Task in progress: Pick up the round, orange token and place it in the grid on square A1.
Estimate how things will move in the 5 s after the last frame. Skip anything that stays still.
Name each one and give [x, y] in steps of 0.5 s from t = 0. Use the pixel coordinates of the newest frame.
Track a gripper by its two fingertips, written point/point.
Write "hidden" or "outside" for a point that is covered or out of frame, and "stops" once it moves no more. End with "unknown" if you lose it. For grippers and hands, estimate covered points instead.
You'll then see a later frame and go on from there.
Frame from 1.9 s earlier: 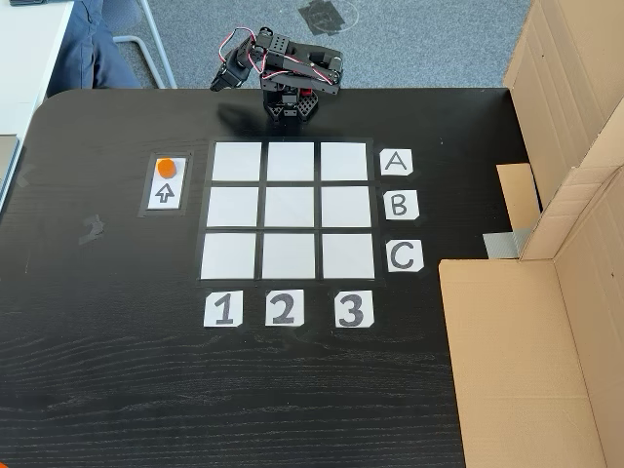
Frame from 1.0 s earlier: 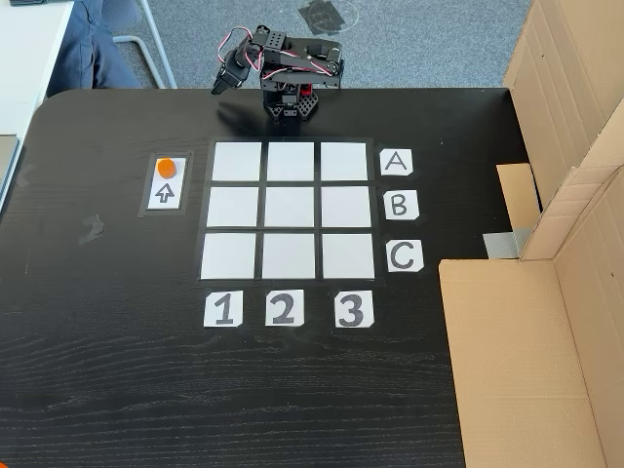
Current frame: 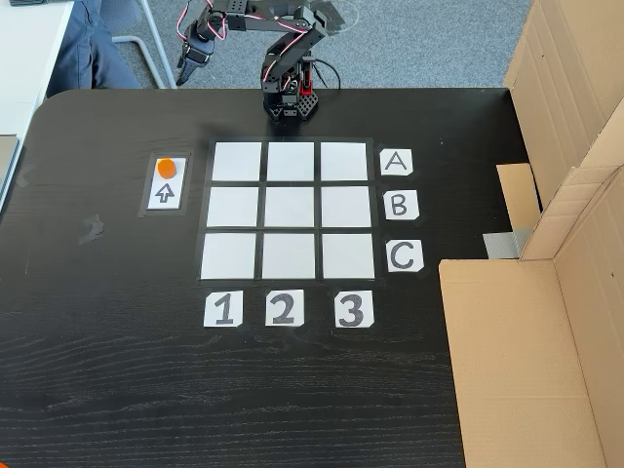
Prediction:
gripper: [179, 69]/[177, 84] [159, 89]/[161, 107] [160, 114]/[166, 136] [160, 135]/[164, 156] [163, 150]/[166, 171] [166, 156]/[169, 178] [167, 161]/[170, 182] [164, 163]/[166, 184] stops

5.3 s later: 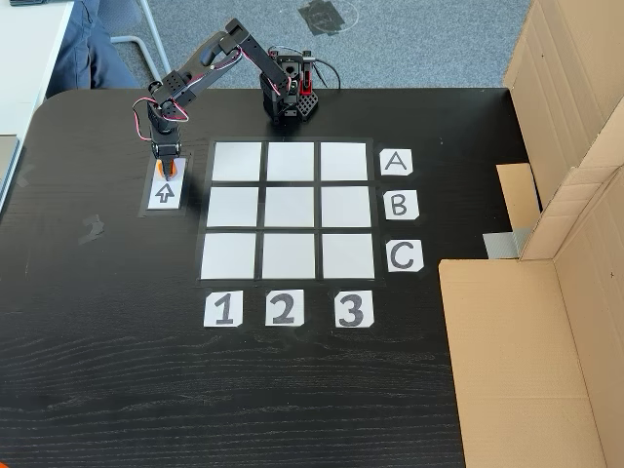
round orange token: [167, 168] [156, 157] [155, 118] [203, 122] [233, 142] [233, 146] [233, 150] stops
gripper: [165, 168]/[167, 178] [154, 157]/[155, 167] [153, 117]/[154, 126] [200, 124]/[204, 133] [229, 143]/[235, 151] [228, 150]/[234, 159] [228, 151]/[234, 160] [229, 151]/[239, 166] [215, 148]/[226, 169] [185, 119]/[191, 140] [185, 75]/[187, 91]

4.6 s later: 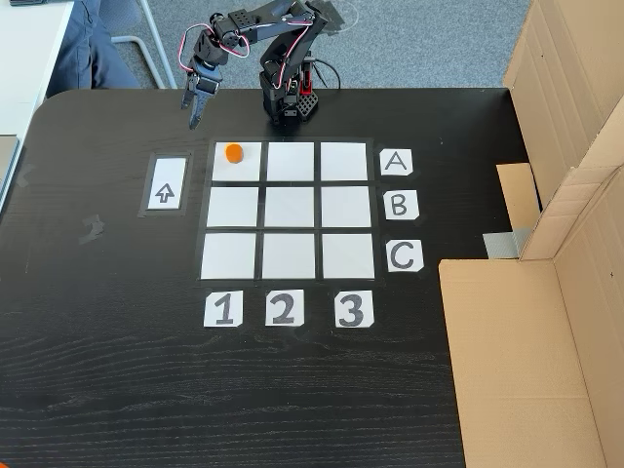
gripper: [184, 111]/[190, 131] [187, 65]/[186, 80] [202, 57]/[196, 70] [210, 74]/[205, 86] [210, 82]/[209, 84] stops

